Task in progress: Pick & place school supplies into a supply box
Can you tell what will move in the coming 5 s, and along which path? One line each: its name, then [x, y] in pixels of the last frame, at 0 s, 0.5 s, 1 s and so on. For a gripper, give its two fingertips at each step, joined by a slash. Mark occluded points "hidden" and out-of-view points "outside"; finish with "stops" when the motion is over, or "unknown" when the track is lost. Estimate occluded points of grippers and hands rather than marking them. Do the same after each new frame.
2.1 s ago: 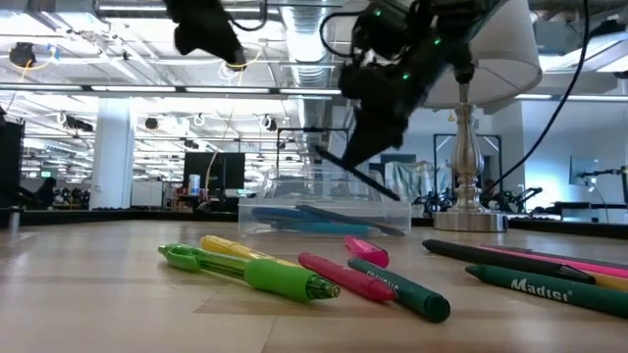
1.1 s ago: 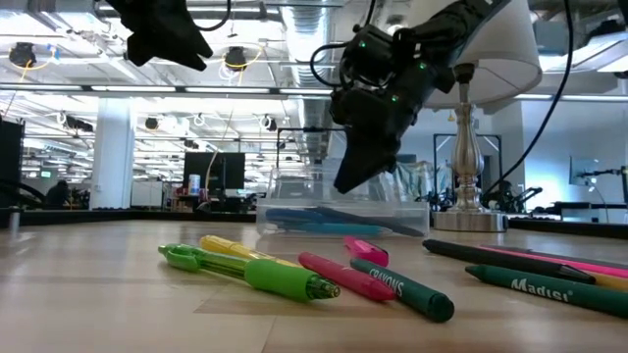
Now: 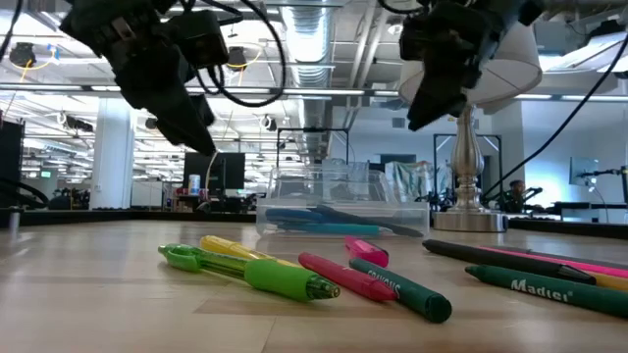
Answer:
lime green pen: [249, 272] [249, 272] [249, 272] [249, 272] [249, 272] [249, 272] [250, 271] [256, 268] [231, 230] [206, 193] [236, 166]
pink crayon: [346, 277] [346, 277] [346, 277] [346, 277] [346, 277] [346, 277] [346, 277] [346, 277] [359, 276] [371, 275] [379, 275]
dark green crayon: [402, 289] [402, 289] [400, 289] [401, 289] [402, 289] [402, 289] [402, 289] [402, 289] [413, 288] [423, 288] [430, 287]
robot's left gripper: [216, 150]/[205, 136] [214, 167]/[181, 147] [218, 189]/[178, 174] [250, 212]/[210, 201] [223, 232]/[179, 224] [218, 239]/[174, 235] [223, 272]/[175, 272] [202, 286]/[179, 289] [152, 277]/[139, 278] [134, 228]/[125, 227] [234, 169]/[231, 168]
robot's right gripper: [410, 120]/[411, 128] [475, 143]/[474, 151] [513, 143]/[511, 149] [534, 124]/[526, 133] [539, 126]/[533, 137] [539, 139]/[533, 149] [540, 143]/[535, 153] [540, 143]/[535, 153] [536, 143]/[532, 152] stops

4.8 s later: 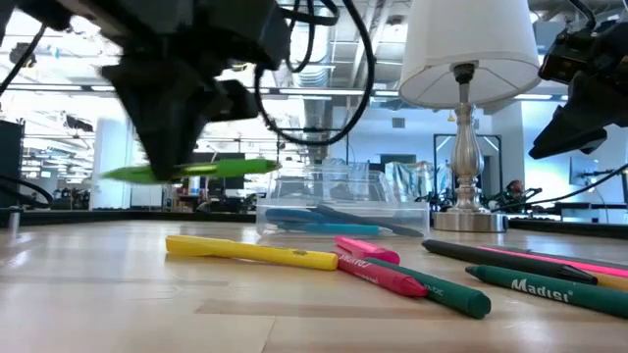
lime green pen: [190, 171] [304, 158] [325, 179] [345, 201] [361, 218] stops
robot's left gripper: [173, 182]/[168, 181] [295, 167]/[293, 167] [330, 189]/[329, 190] [333, 196]/[332, 197] [334, 190]/[330, 195] [295, 149]/[291, 145] [293, 104]/[285, 96] [278, 91]/[270, 81] [234, 98]/[231, 90] [225, 104]/[221, 97] [224, 104]/[218, 97]
robot's right gripper: [536, 146]/[532, 154] [534, 145]/[530, 154] [523, 140]/[522, 150] [513, 138]/[514, 147] [508, 138]/[510, 147] [514, 132]/[516, 145] [515, 129]/[516, 148] [545, 129]/[543, 155] [580, 219]/[589, 234] [549, 230]/[563, 245] [554, 256]/[573, 265]

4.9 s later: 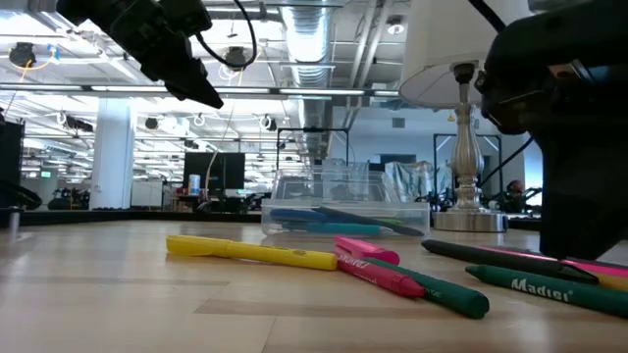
gray pen: [581, 260] [581, 260] [581, 260] [583, 260] [596, 259] [600, 258] [603, 258] [598, 257] [594, 256] [522, 215] [420, 160]
robot's right gripper: [554, 256]/[572, 266] [557, 255]/[576, 265] [587, 262]/[605, 273] outside [618, 277]/outside [623, 276]/[626, 276] outside outside [596, 266]/[597, 266] [511, 210]/[511, 210] [412, 160]/[412, 160]

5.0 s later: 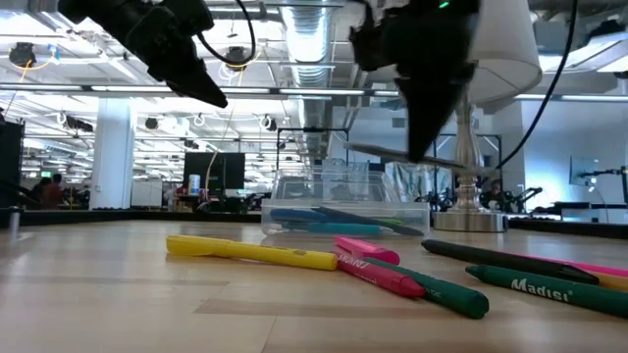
gray pen: [420, 160] [341, 158] [359, 185] [363, 208] [364, 217] stops
yellow highlighter: [251, 252] [251, 252] [251, 252] [251, 252] [251, 252] [251, 252] [251, 252] [251, 252] [251, 251] [245, 248] [239, 243]
robot's left gripper: [229, 104]/[226, 99] [235, 96]/[233, 89] [234, 97]/[233, 90] [235, 97]/[233, 90] [229, 89]/[222, 76] [248, 110]/[236, 94] [268, 141]/[252, 123] [262, 222]/[243, 219] [244, 264]/[223, 266] [212, 271]/[205, 274] [225, 253]/[223, 254]
robot's right gripper: [412, 160]/[412, 160] [338, 157]/[338, 157] [356, 186]/[356, 186] [358, 195]/[361, 196] [350, 167]/[355, 170] [393, 112]/[395, 117] [479, 98]/[476, 109] [516, 116]/[511, 126] [530, 121]/[524, 130] stops

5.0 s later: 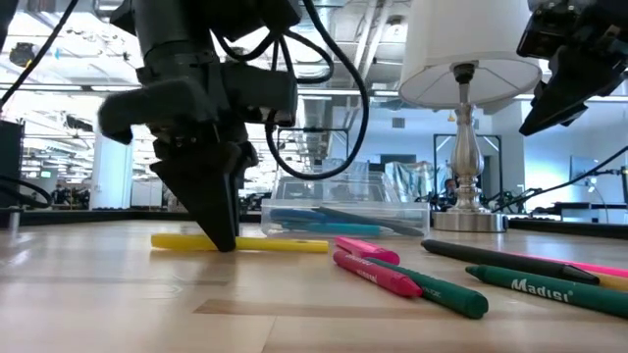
yellow highlighter: [239, 243] [293, 176] [320, 173] [339, 186] [359, 220] stops
thin pink pen: [585, 267] [585, 267] [585, 267] [585, 267] [585, 267] [585, 267] [585, 267] [585, 267] [585, 267] [590, 267] [600, 266]
robot's left gripper: [225, 253]/[223, 254] [291, 178]/[290, 178] [315, 175]/[315, 176] [334, 188]/[332, 190] [333, 172]/[329, 176] [325, 129]/[322, 128] [320, 125]/[313, 120] [311, 110]/[303, 102] [303, 113]/[295, 105] [300, 114]/[291, 106] [295, 118]/[287, 110]
robot's right gripper: [528, 124]/[523, 132] [528, 125]/[523, 133] [521, 125]/[517, 132] [512, 122]/[511, 131] [495, 124]/[496, 135] [507, 105]/[506, 127] [534, 98]/[536, 131] [573, 133]/[585, 161] outside [625, 270]/outside outside

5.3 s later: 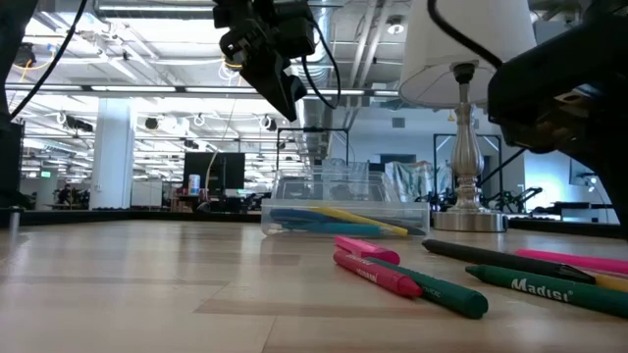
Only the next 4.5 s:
thin pink pen: [606, 265] [611, 263] [581, 221] [542, 168] [453, 165] [364, 161] [357, 187] [358, 199] [357, 210] [357, 210]
robot's left gripper: [295, 119]/[287, 111] [293, 120]/[285, 112] [293, 120]/[286, 112] [295, 66]/[292, 56] [272, 15]/[272, 5] outside outside outside [247, 26]/[251, 21] [251, 69]/[255, 62]
robot's right gripper: outside outside outside [518, 166]/[518, 166] [413, 156]/[413, 156] [346, 146]/[346, 146] [352, 186]/[352, 186] [354, 187]/[355, 189] [347, 115]/[347, 120] [400, 91]/[398, 98]

